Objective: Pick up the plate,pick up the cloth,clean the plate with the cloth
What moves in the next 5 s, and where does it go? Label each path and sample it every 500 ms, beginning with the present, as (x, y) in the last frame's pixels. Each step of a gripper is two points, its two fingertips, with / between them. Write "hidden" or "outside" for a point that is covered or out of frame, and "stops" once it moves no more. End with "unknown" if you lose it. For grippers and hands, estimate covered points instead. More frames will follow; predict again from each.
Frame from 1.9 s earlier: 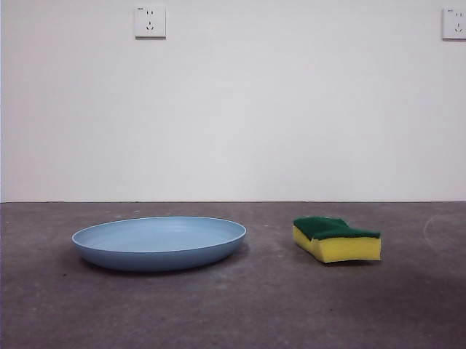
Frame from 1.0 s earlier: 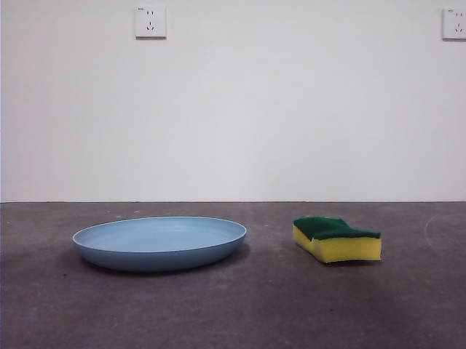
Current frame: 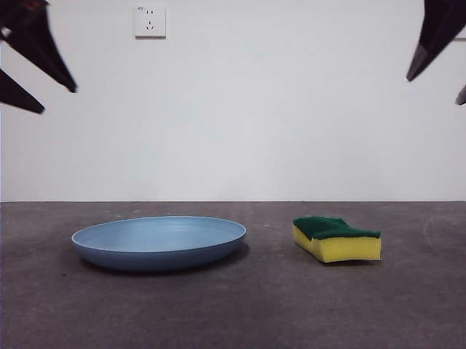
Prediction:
blue plate: (159, 244) (159, 244) (160, 238) (155, 197) (111, 127) (115, 142) (159, 188) (223, 180) (266, 173) (274, 169) (271, 161)
yellow and green sponge: (336, 240) (336, 240) (336, 240) (336, 240) (336, 240) (329, 224) (306, 146) (319, 171) (297, 169) (303, 159) (314, 168)
left gripper: (75, 91)/(43, 111) (118, 191)/(72, 206) (115, 228)/(82, 237) (97, 178)/(88, 178) (55, 102)/(45, 101) (59, 115)/(49, 114) (101, 161)/(92, 161) (158, 157)/(150, 158) (195, 155)/(186, 156) (201, 153)/(192, 154) (199, 145)/(191, 146)
right gripper: (408, 80)/(457, 104) (394, 77)/(458, 109) (369, 72)/(431, 106) (345, 96)/(402, 123) (308, 208)/(349, 211) (325, 217)/(338, 216) (308, 136)/(319, 135) (317, 162)/(328, 161) (295, 161)/(306, 160) (300, 152)/(311, 151) (313, 159)/(324, 158)

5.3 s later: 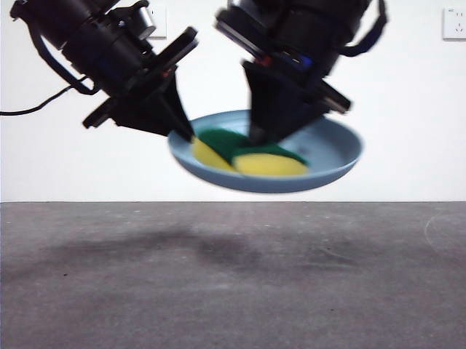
blue plate: (266, 151) (176, 214) (165, 243) stops
yellow and green sponge: (250, 155) (319, 117) (326, 95) (315, 173) (316, 243) (307, 239) stops
left gripper: (192, 141)/(185, 142) (121, 187)/(113, 185) (109, 216)/(88, 217) (127, 97)/(86, 108) (108, 39)/(67, 61) (108, 39)/(67, 61) outside outside outside outside outside
right gripper: (255, 147)/(267, 146) (315, 111)/(327, 109) (326, 86)/(337, 85) (313, 165)/(328, 165) (306, 219)/(341, 219) (304, 142)/(365, 150) outside outside (404, 0)/(422, 13) stops

